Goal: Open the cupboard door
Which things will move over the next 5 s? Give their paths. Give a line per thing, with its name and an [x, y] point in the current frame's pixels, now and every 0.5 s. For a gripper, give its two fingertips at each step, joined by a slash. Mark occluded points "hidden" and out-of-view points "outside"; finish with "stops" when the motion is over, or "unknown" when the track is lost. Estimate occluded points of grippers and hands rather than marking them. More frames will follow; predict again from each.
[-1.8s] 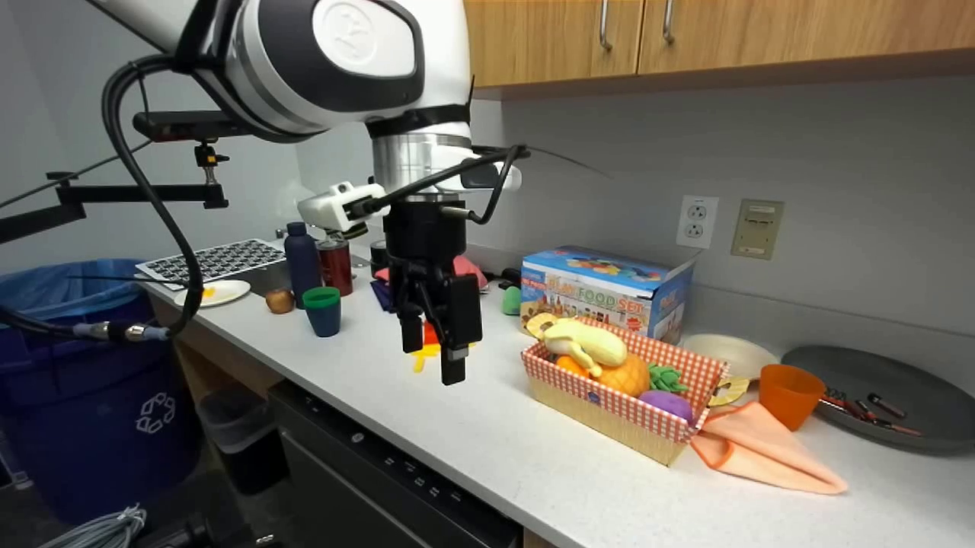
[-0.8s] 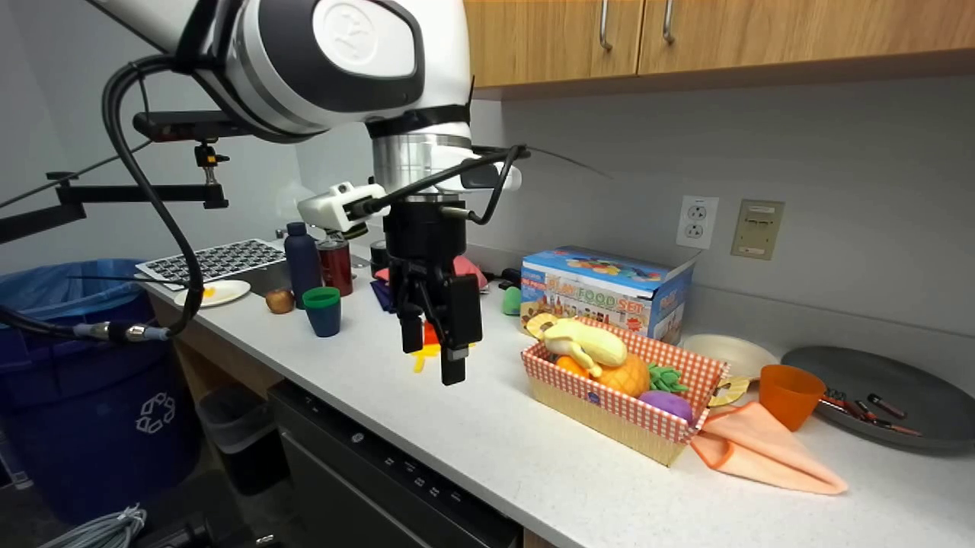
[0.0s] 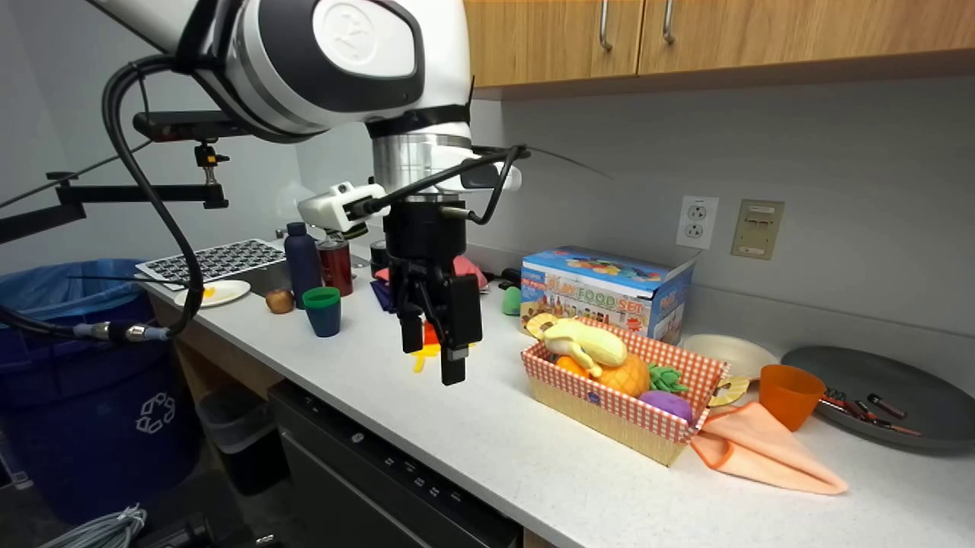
gripper: [453, 380]/[416, 352] [453, 380]/[416, 352] [454, 380]/[416, 352] [456, 334]/[418, 311] [436, 251]/[402, 239] [435, 251]/[400, 239] [445, 173]/[408, 171] [446, 70]/[406, 84] stops

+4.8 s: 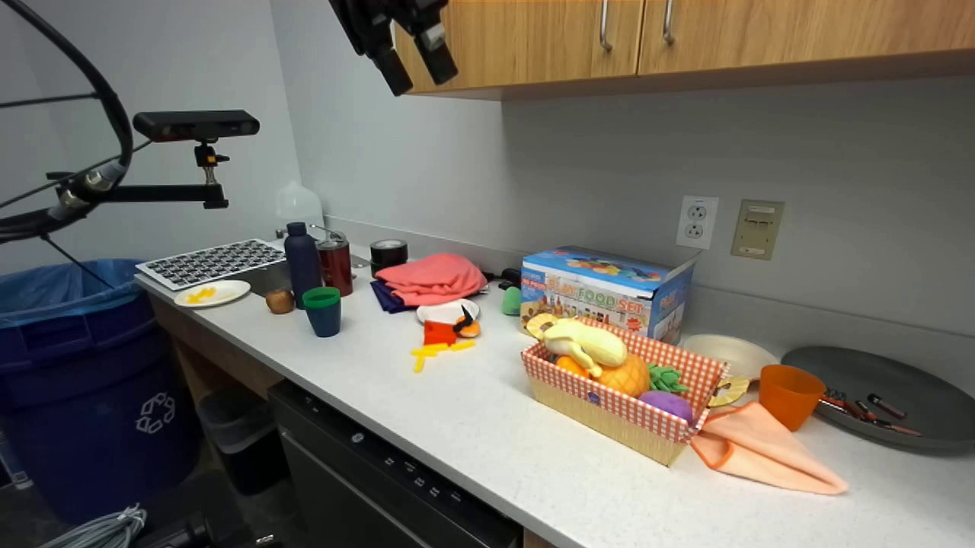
gripper: [446, 77]/[407, 90] [446, 77]/[407, 90] [446, 77]/[407, 90] [446, 77]/[407, 90] [446, 77]/[407, 90] [446, 77]/[407, 90] [446, 77]/[407, 90] [446, 77]/[407, 90] [446, 77]/[407, 90] [448, 71]/[408, 86] outside

